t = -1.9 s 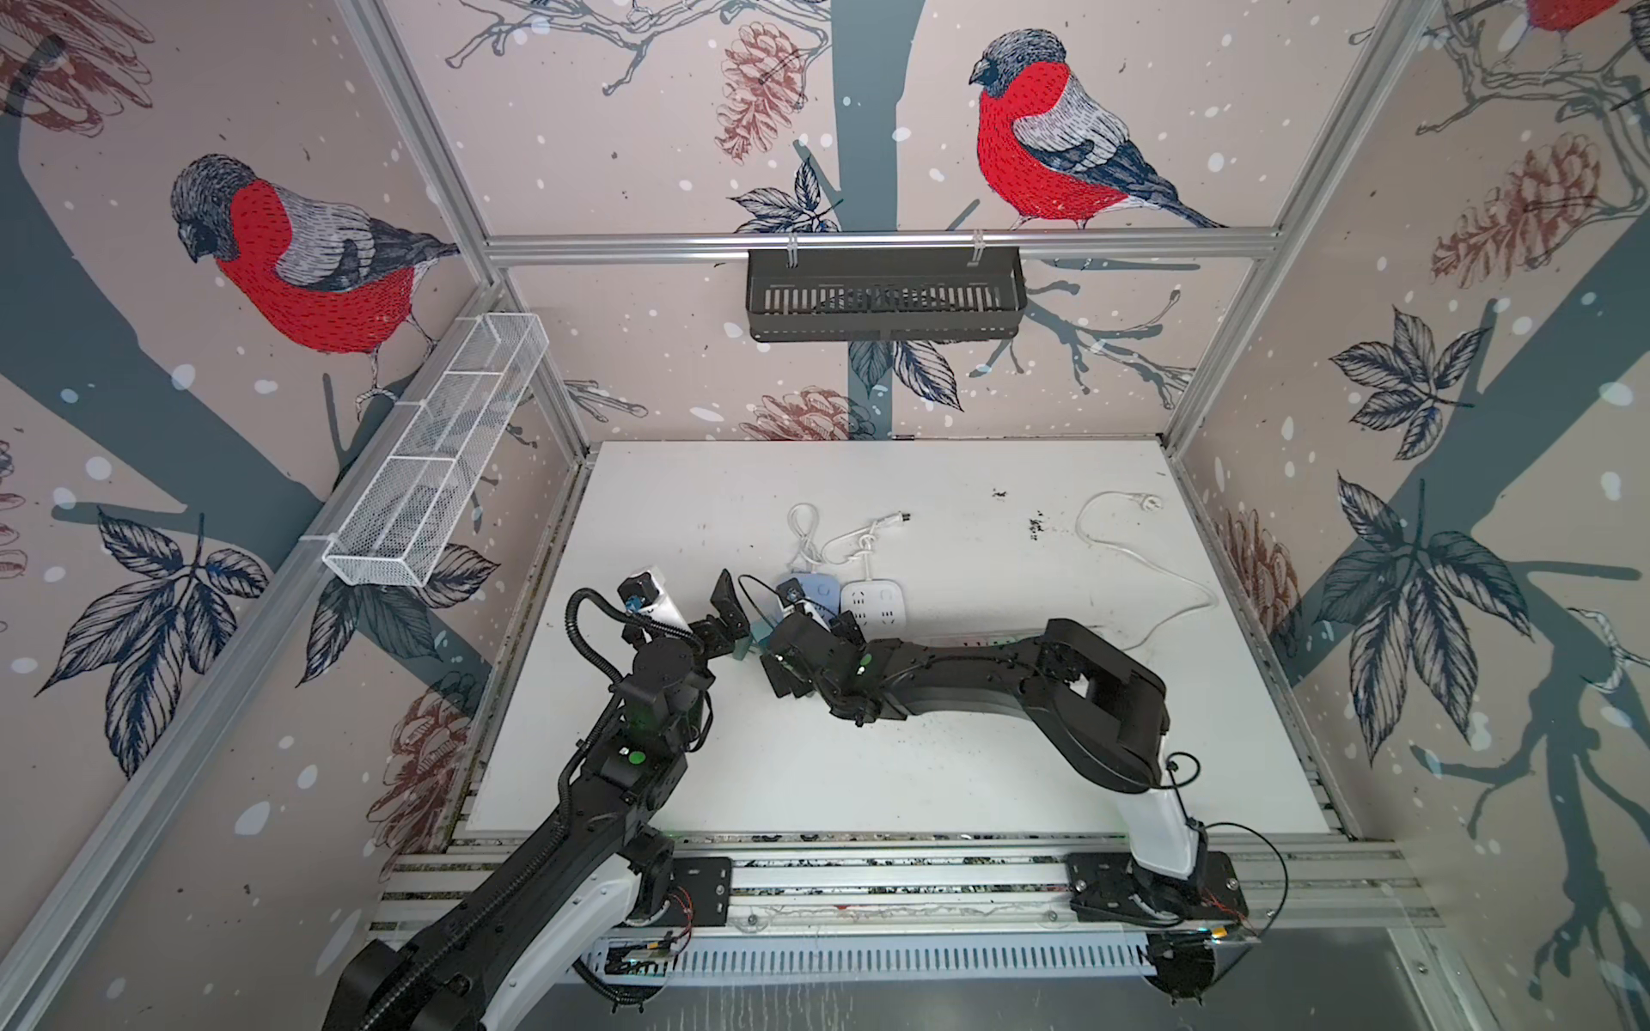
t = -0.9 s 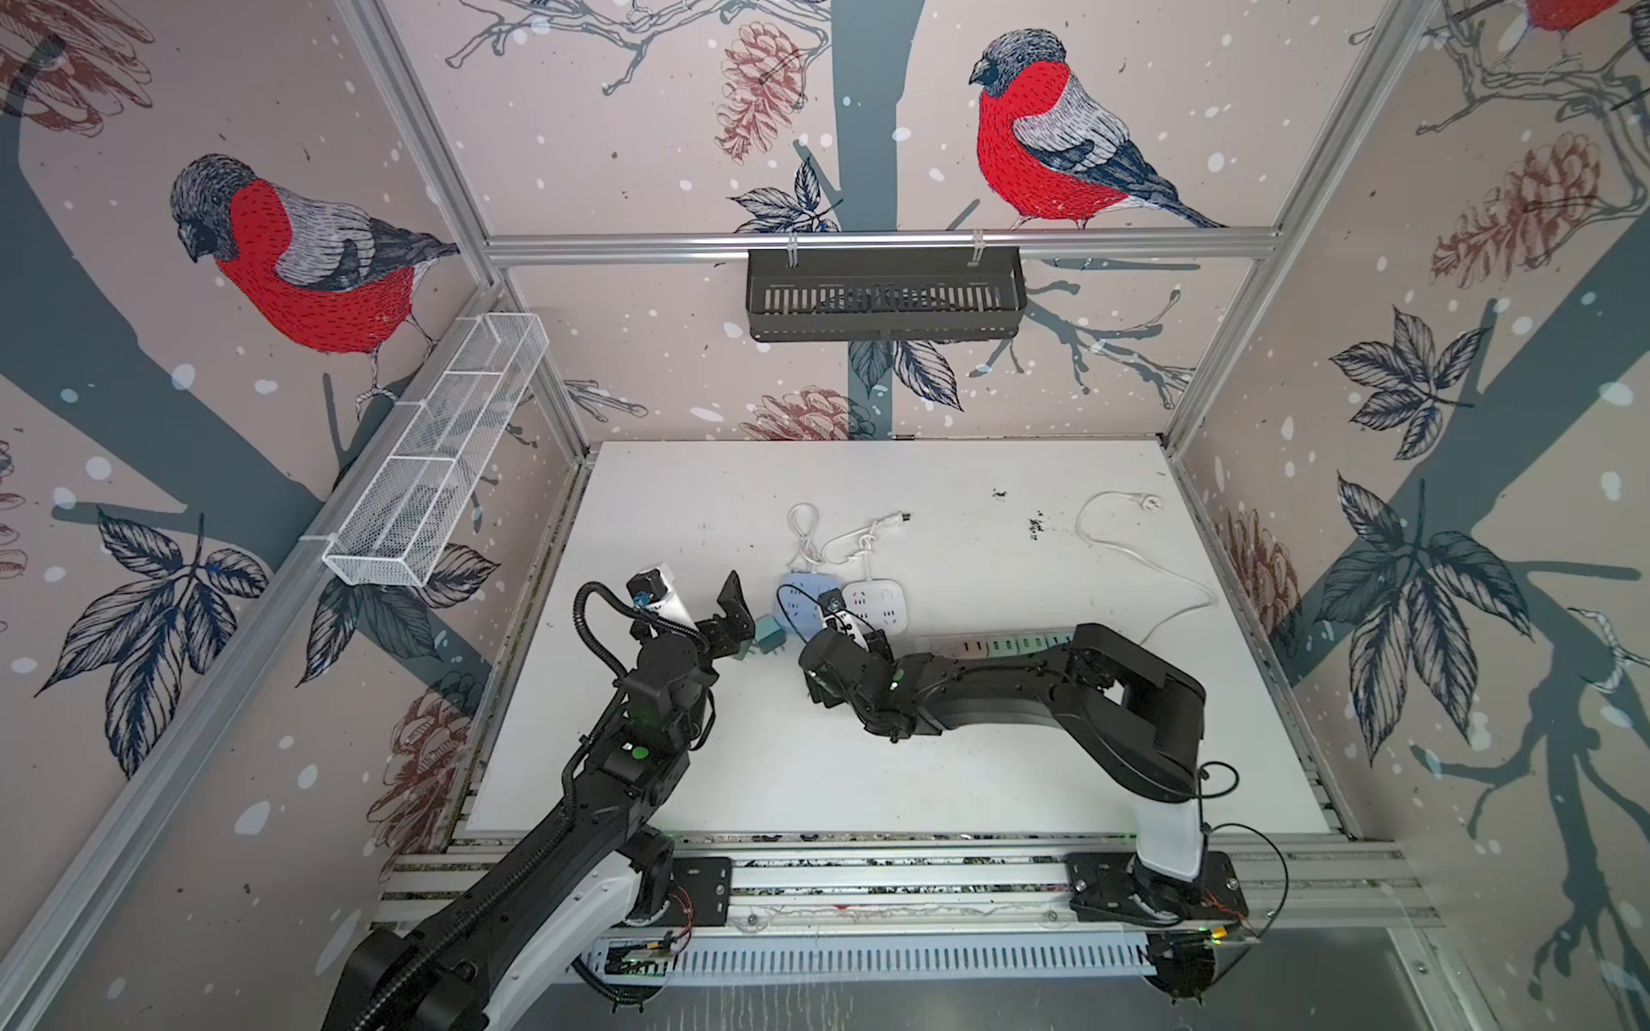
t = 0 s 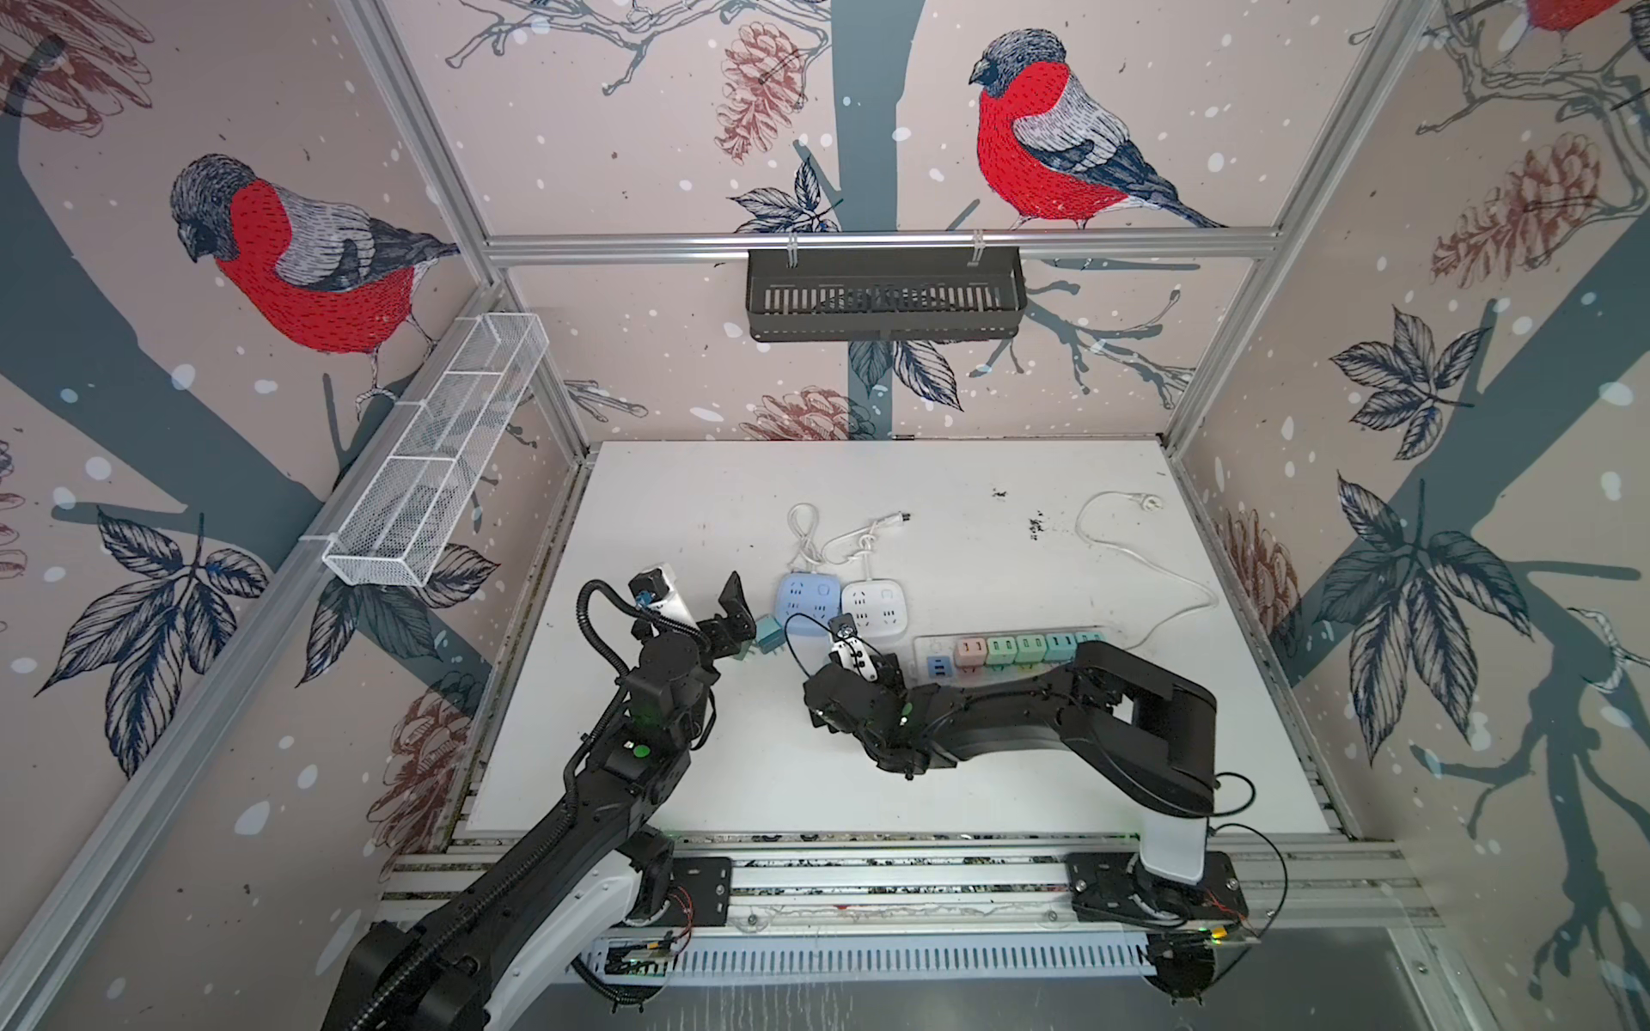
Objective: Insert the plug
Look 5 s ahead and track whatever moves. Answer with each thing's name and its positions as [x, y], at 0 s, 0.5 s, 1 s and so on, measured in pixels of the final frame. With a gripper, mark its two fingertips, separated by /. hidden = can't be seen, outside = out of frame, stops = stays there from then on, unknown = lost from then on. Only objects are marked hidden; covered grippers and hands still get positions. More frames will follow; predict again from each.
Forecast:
teal plug: hidden hidden hidden hidden [861, 611] [917, 588] [957, 598] [957, 636] [947, 655] [942, 661] [931, 655]
robot's left gripper: [673, 592]/[734, 575] [674, 592]/[735, 575] [674, 592]/[735, 575] [675, 592]/[736, 575] [689, 584]/[745, 572] [737, 567]/[784, 569] [800, 574]/[837, 594] [884, 608]/[910, 643] [933, 640]/[955, 680] [948, 651]/[965, 685] [952, 655]/[963, 673]
robot's right gripper: [813, 678]/[870, 660] [817, 671]/[859, 659] [812, 677]/[849, 666] [816, 674]/[842, 666] [847, 620]/[874, 611] [891, 586]/[918, 570] [939, 623]/[964, 598] [940, 643]/[963, 615] [930, 670]/[950, 640] stops

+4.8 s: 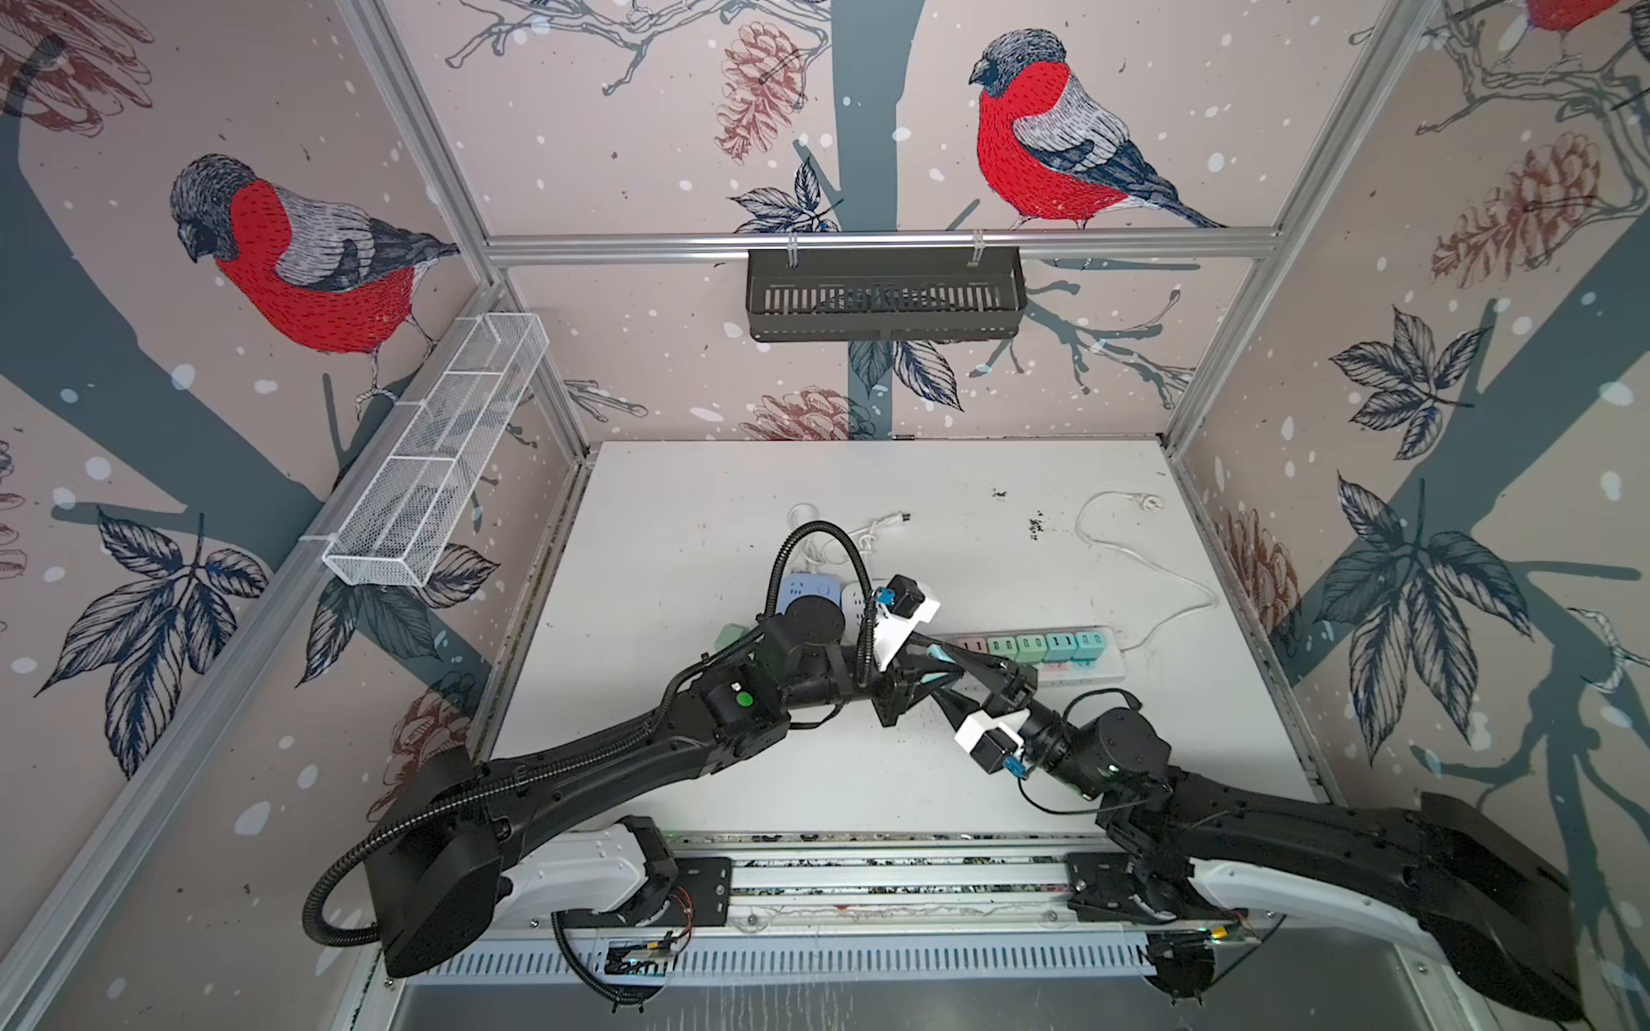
robot's left gripper: [953, 655]/[962, 670] [942, 653]/[953, 672] [883, 622]/[898, 638] [853, 579]/[868, 593] [913, 509]/[921, 528] [912, 587]/[915, 606] [904, 592]/[906, 609] [901, 603]/[903, 619] [902, 599]/[904, 615] stops
robot's right gripper: [923, 676]/[942, 647] [917, 682]/[967, 617] [995, 595]/[1069, 564] [1033, 540]/[1096, 533] [1052, 542]/[1108, 545] [1066, 540]/[1119, 551] stops

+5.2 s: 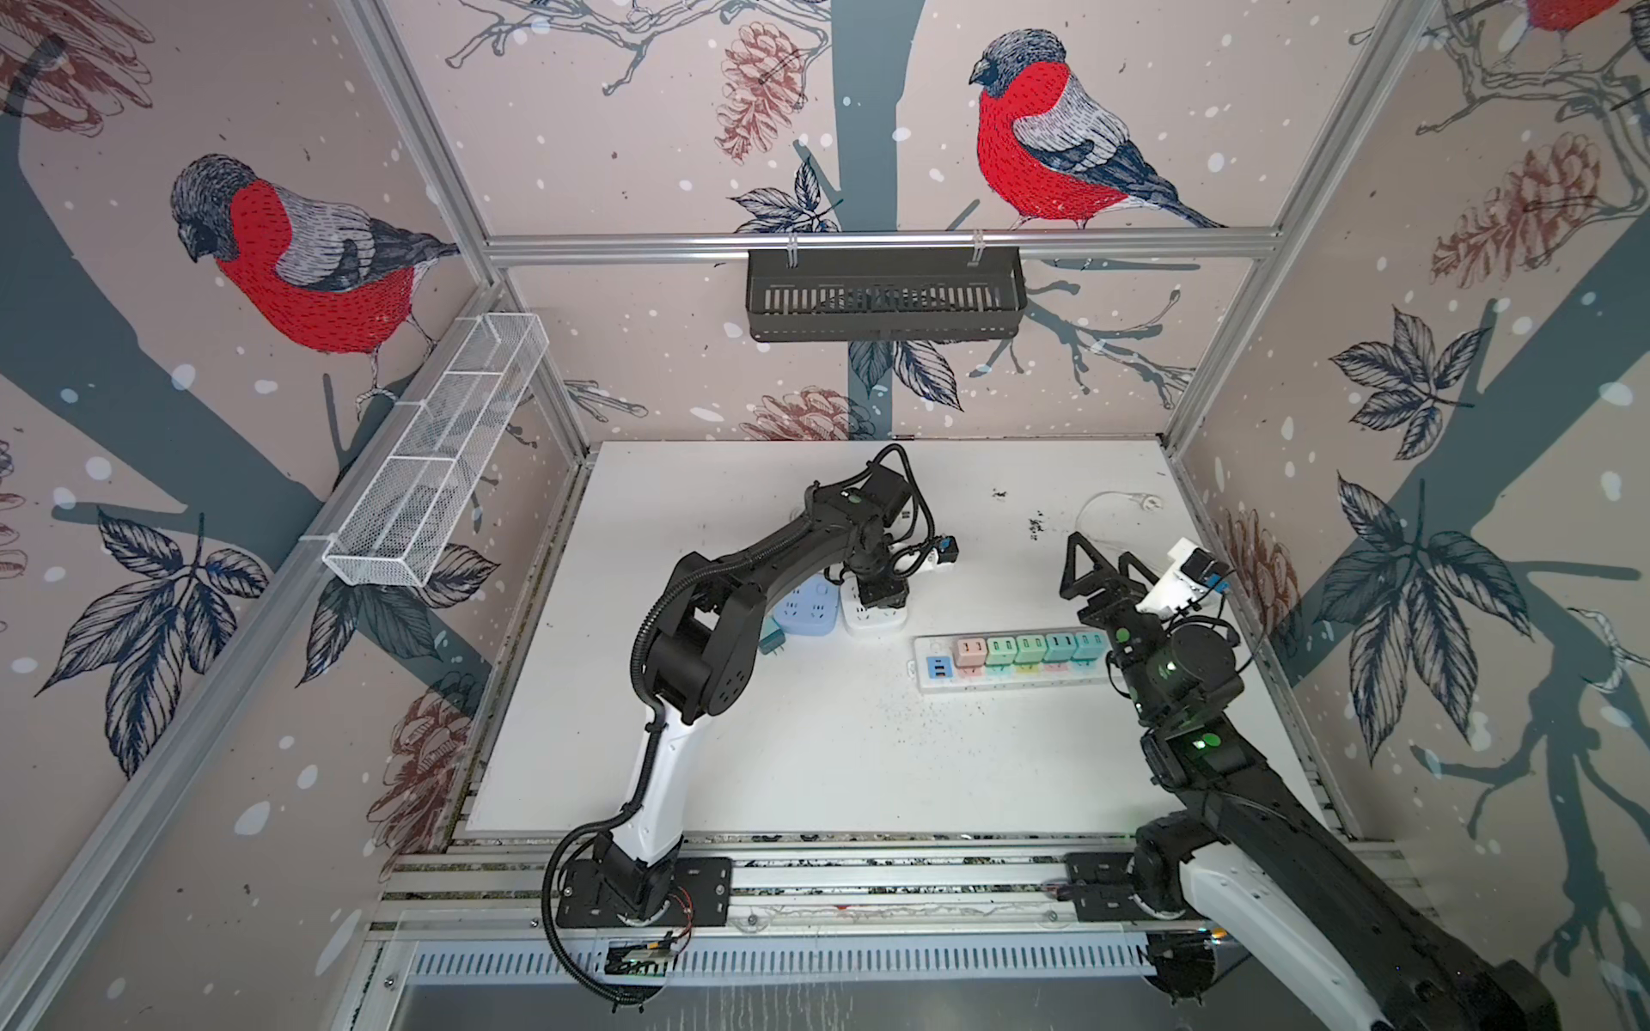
robot's left gripper: [899, 591]/[902, 607] [903, 596]/[907, 611] [903, 549]/[921, 604] [777, 457]/[844, 483] [665, 561]/[717, 520] [626, 584]/[680, 540] [621, 609]/[668, 563] [617, 617]/[658, 569] stops
robot's right gripper: [1075, 535]/[1122, 554] [1077, 535]/[1124, 555] [1084, 536]/[1130, 558] [1105, 503]/[1145, 535] [1107, 489]/[1146, 531] [970, 525]/[1016, 526] [801, 593]/[839, 577] [755, 612]/[784, 597] [756, 641]/[779, 628] stops

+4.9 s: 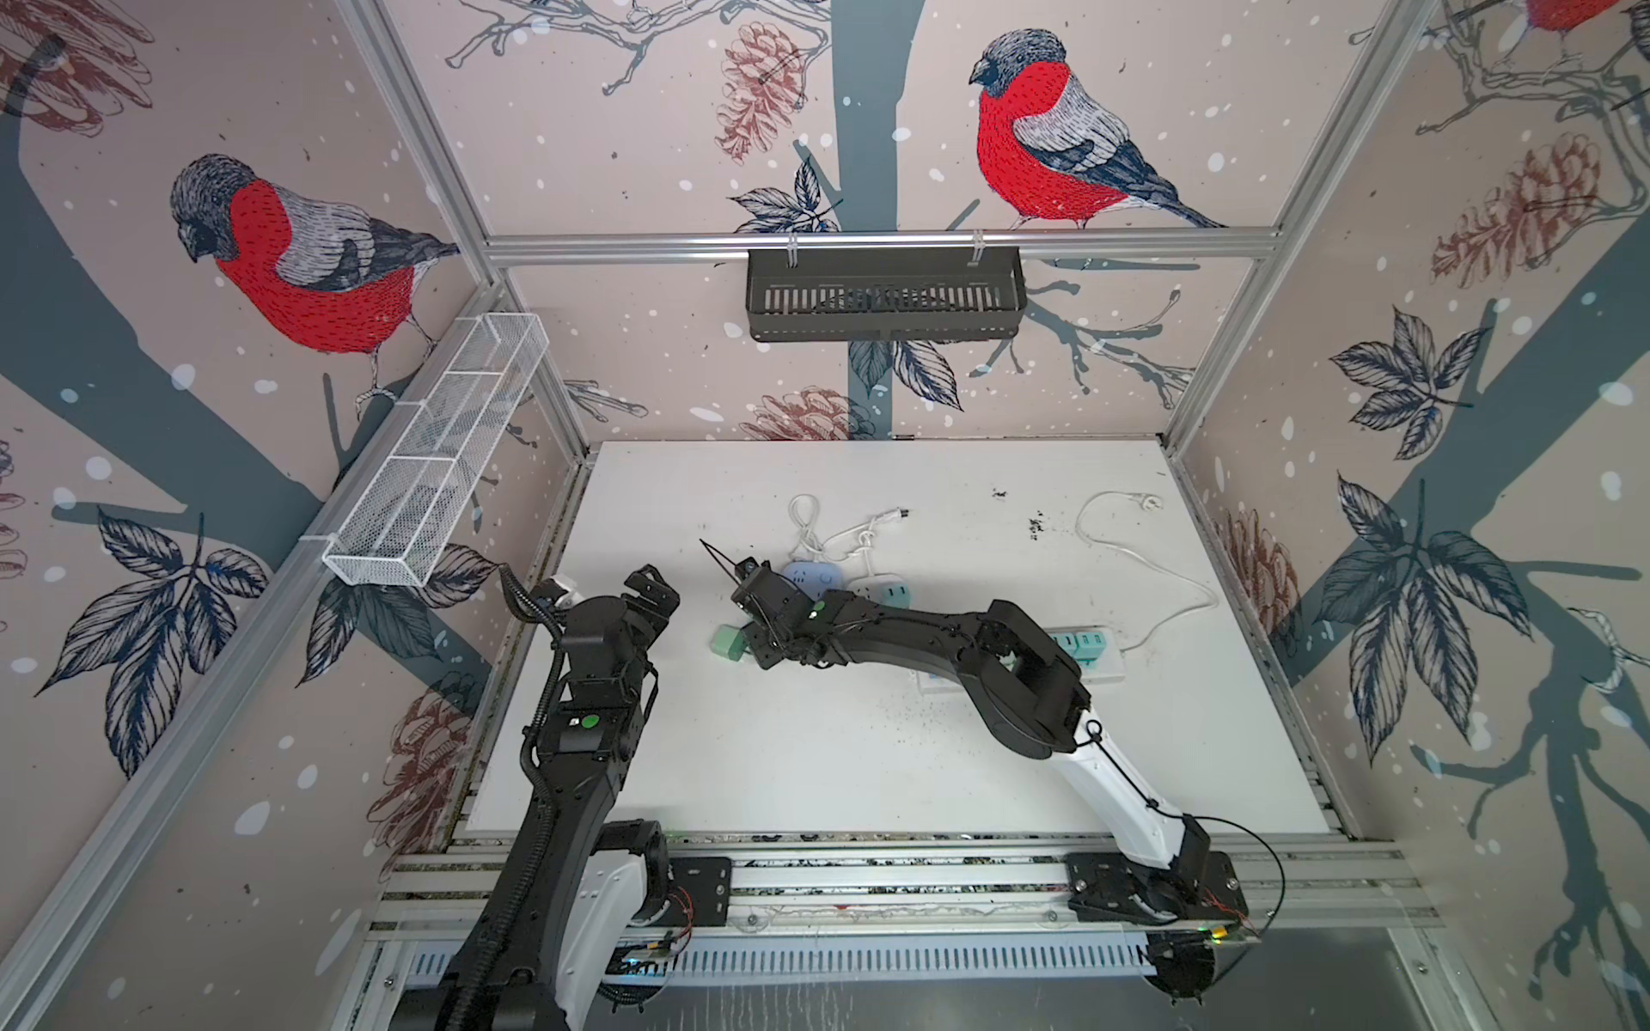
teal plug: hidden hidden [882, 567] [956, 586] [962, 606] [952, 620] [946, 625] [954, 616] [954, 613] [924, 602] [869, 583]
robot's left gripper: [612, 618]/[650, 569] [616, 613]/[654, 566] [662, 568]/[705, 546] [764, 549]/[796, 555] [896, 573]/[926, 601] [927, 585]/[957, 615] [941, 594]/[967, 621] [951, 601]/[976, 626] [955, 612]/[968, 624] [926, 594]/[942, 607] [853, 564]/[872, 577]
robot's right gripper: [750, 641]/[778, 623] [761, 644]/[783, 630] [833, 590]/[859, 577] [947, 605]/[974, 587] [944, 606]/[969, 583] [932, 624]/[956, 598] [925, 631]/[948, 604] [937, 627]/[961, 602] [935, 626]/[959, 601] [916, 644]/[971, 586] [940, 589]/[1007, 549]

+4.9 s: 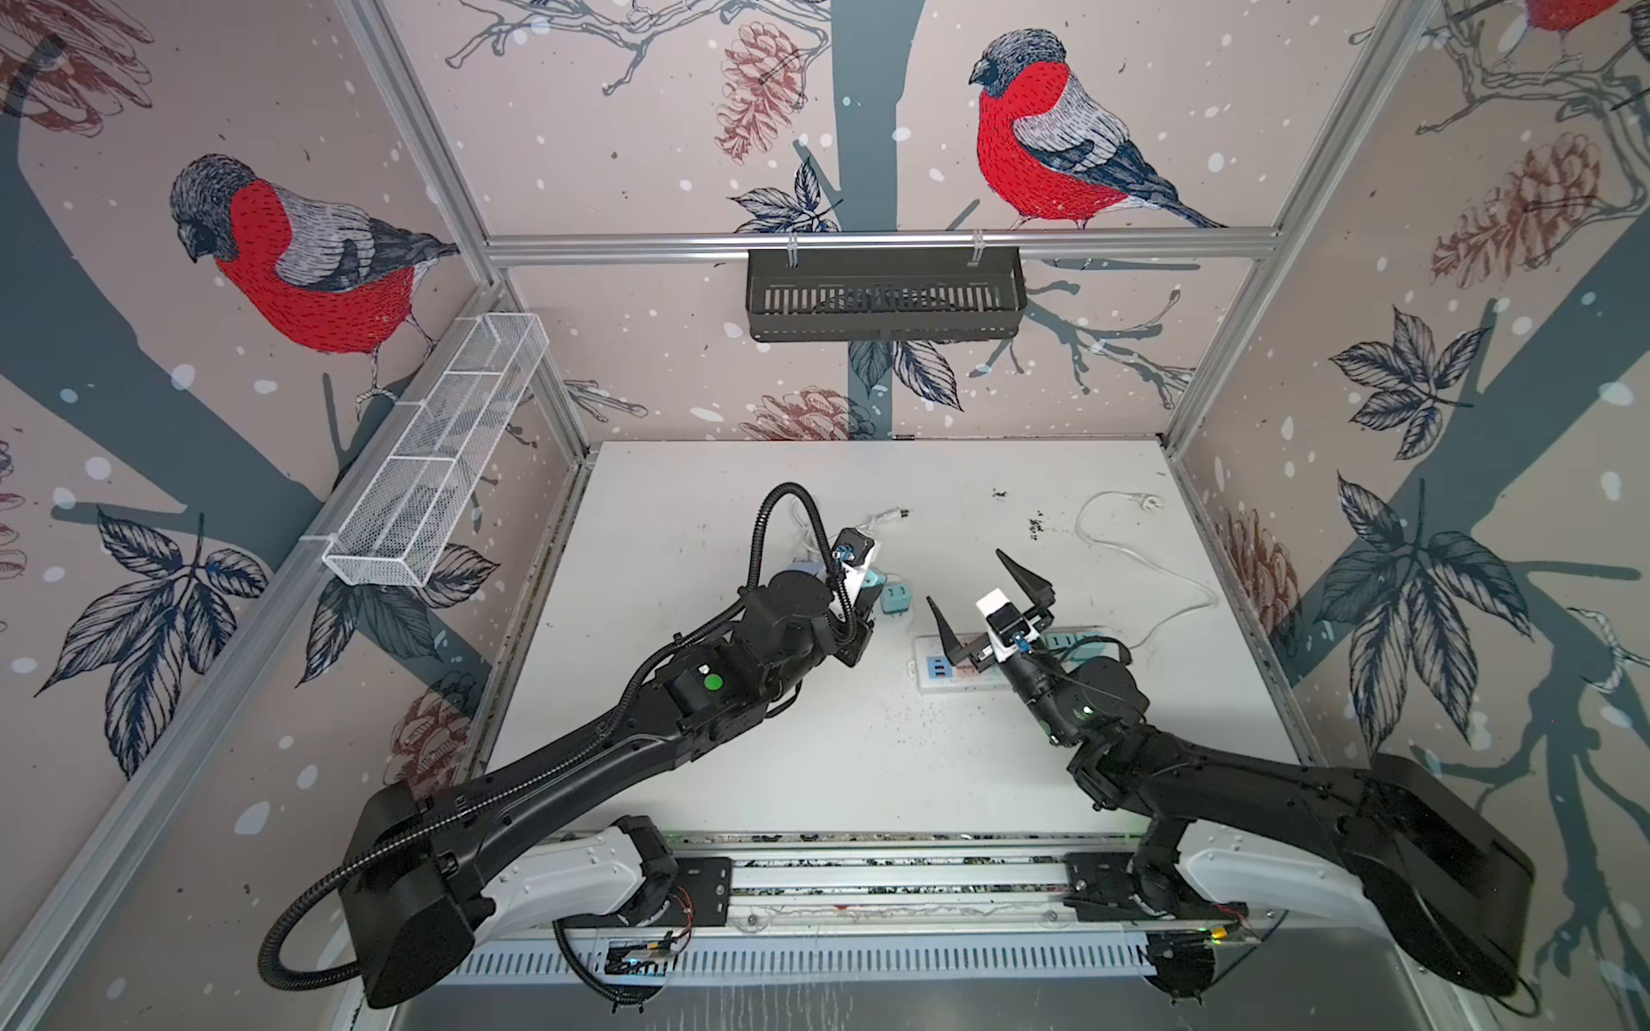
robot's left gripper: [861, 574]/[879, 586] [871, 516]/[887, 532] [865, 541]/[874, 559] [883, 579]/[888, 596] [873, 592]/[878, 608] stops
robot's right gripper: [930, 598]/[995, 553] [964, 560]/[1033, 537] [989, 543]/[1058, 537] stops

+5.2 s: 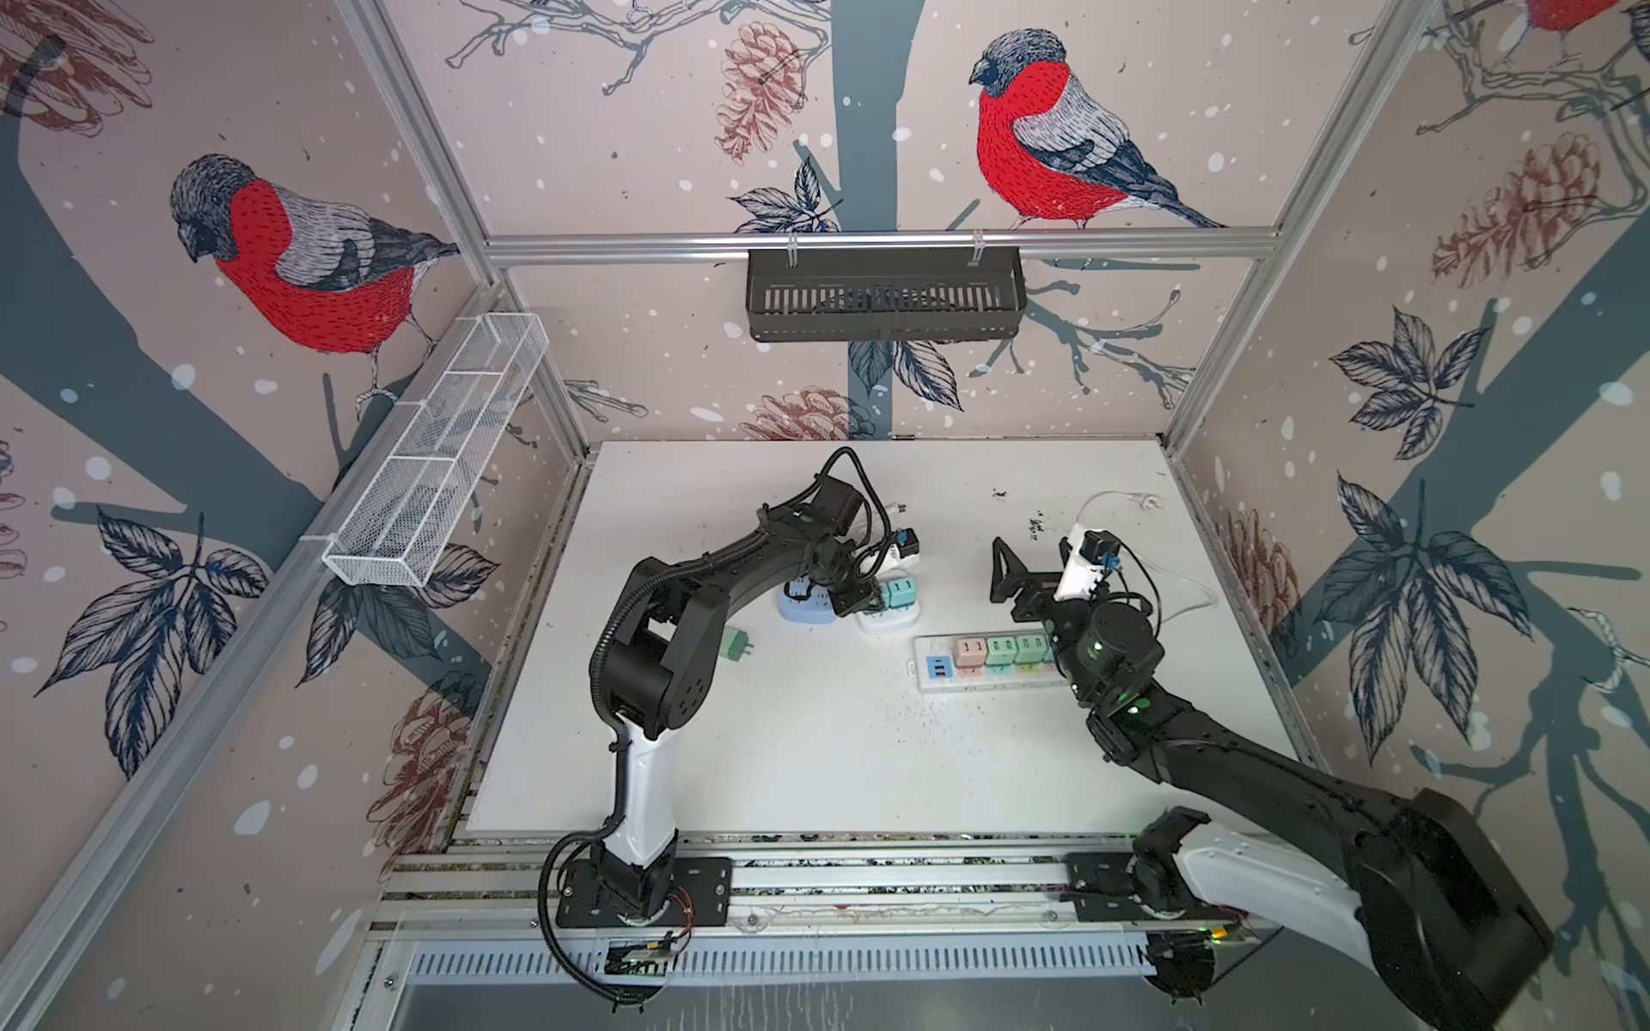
blue square socket block: [809, 593] [809, 593] [809, 593] [809, 593] [809, 593] [811, 596] [817, 611] [815, 626] [835, 634] stops
robot's left gripper: [876, 594]/[881, 608] [891, 603]/[896, 618] [863, 529]/[893, 584] [737, 451]/[801, 459] [766, 490]/[818, 484] [801, 544]/[848, 549] [802, 583]/[849, 588] [780, 612]/[828, 608] [803, 638]/[852, 636] [821, 603]/[877, 599] [675, 604]/[739, 577]
robot's right gripper: [997, 540]/[1060, 540] [999, 540]/[1061, 540] [1001, 539]/[1062, 541] [1001, 525]/[1060, 533] [999, 527]/[1055, 536] [996, 528]/[1050, 538] [997, 528]/[1049, 538] [997, 528]/[1048, 539] [995, 530]/[1045, 541] [994, 531]/[1044, 542] [1038, 510]/[1084, 541]

